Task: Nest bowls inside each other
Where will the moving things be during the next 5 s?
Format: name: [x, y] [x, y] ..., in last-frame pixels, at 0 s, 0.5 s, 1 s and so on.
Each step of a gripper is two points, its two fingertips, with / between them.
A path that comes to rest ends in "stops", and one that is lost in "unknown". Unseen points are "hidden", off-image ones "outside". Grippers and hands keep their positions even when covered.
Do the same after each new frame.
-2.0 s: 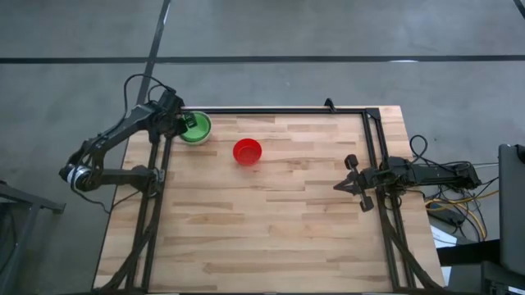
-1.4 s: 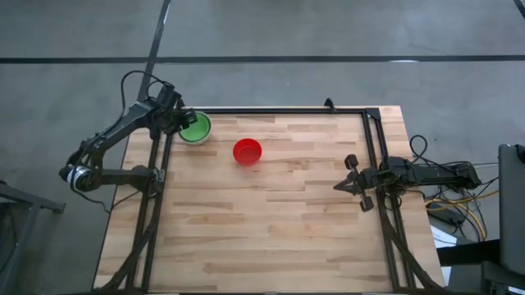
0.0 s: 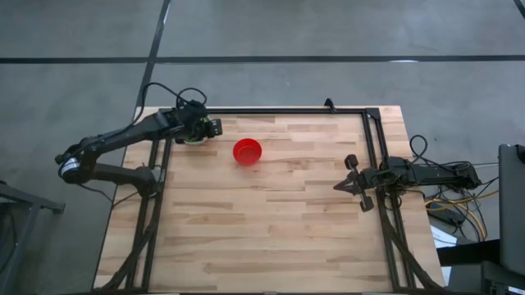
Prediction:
left gripper: [205, 128]/[206, 137] [209, 136]/[208, 145] [227, 145]/[226, 154] [237, 143]/[235, 152] [238, 145]/[236, 154] [239, 147]/[237, 155] [241, 148]/[239, 156] [242, 149]/[240, 157] stops

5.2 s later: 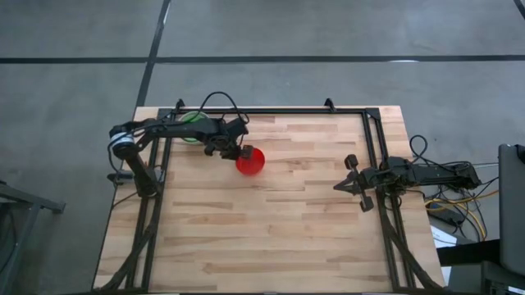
red bowl: [250, 161] [246, 151] [244, 144] [240, 138] [233, 133] [224, 128] [215, 123] [207, 120] [200, 118] [194, 116] [190, 115]
left gripper: [243, 152]/[242, 155] [237, 144]/[236, 147] [233, 139]/[232, 141] [228, 134]/[228, 137] [221, 130]/[221, 132] [212, 126]/[212, 128] [203, 122]/[204, 124] [195, 119]/[196, 122] [188, 118]/[189, 120] [183, 117]/[184, 119] [179, 115]/[180, 118]

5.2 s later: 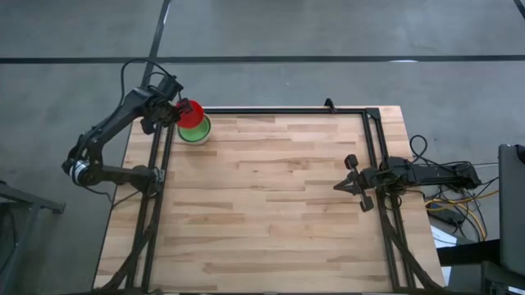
red bowl: [189, 114] [192, 119] [194, 125] stops
left gripper: [178, 115]/[179, 117] [181, 119]/[182, 121] [184, 124]/[185, 126] [185, 125]/[185, 127] [183, 123]/[186, 129] [181, 121]/[185, 128] [179, 119]/[184, 127] [177, 116]/[183, 125] [177, 118]/[183, 126] [178, 115]/[183, 123] [184, 113]/[189, 122]

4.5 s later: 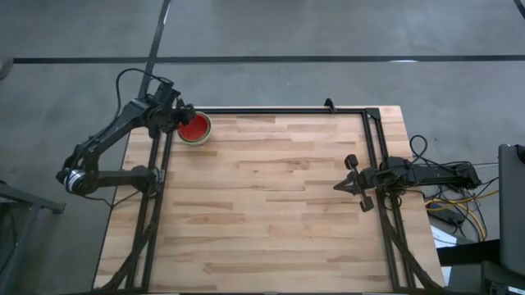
left gripper: [178, 115]/[183, 123] [185, 113]/[189, 122] [198, 114]/[202, 124] [211, 118]/[216, 126] [221, 126]/[225, 134] [222, 133]/[225, 142] [219, 138]/[221, 148] [213, 140]/[213, 150] [200, 143]/[201, 153] [194, 145]/[195, 155] [198, 150]/[199, 160]

